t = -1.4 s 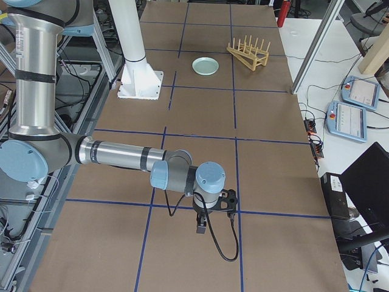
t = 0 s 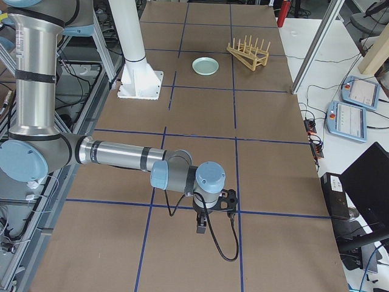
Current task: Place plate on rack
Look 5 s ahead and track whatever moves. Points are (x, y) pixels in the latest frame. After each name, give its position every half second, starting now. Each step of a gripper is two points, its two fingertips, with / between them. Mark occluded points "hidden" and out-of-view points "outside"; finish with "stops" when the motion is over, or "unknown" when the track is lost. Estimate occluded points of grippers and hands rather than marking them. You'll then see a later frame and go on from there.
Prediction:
pale green plate: (205, 66) (205, 66) (205, 66) (205, 66) (205, 66) (205, 66) (205, 66) (205, 66) (204, 66) (206, 60) (211, 43)
right gripper: outside outside outside (220, 47)/(220, 43) (211, 70)/(211, 65) (209, 73)/(209, 69) (207, 76)/(207, 72) (206, 77)/(206, 74) (205, 75)/(205, 73) (207, 68)/(207, 67) (213, 49)/(213, 48)

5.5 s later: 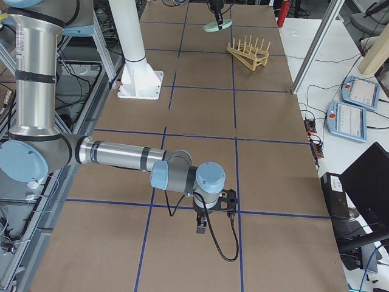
pale green plate: (218, 25) (222, 13) (227, 3) (230, 6) (233, 9) (240, 13) (250, 18) (261, 24) (265, 27) (266, 29) (266, 31)
right gripper: (220, 29)/(220, 28) outside outside outside outside outside outside (265, 15)/(266, 13) (267, 16)/(268, 15) (268, 19)/(269, 18) (268, 22)/(269, 20)

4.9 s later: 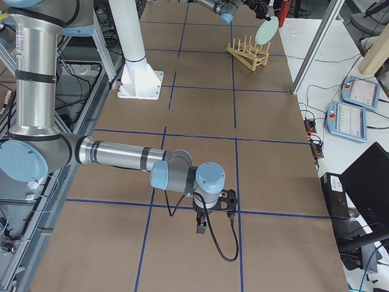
pale green plate: (267, 30) (265, 34) (263, 38) (262, 41) (261, 44) stops
right gripper: (269, 21)/(270, 19) (267, 24)/(268, 23) (265, 28)/(266, 27) (263, 31)/(265, 29) (261, 35)/(265, 29) (259, 33)/(264, 24) (252, 18)/(258, 10) outside outside outside outside

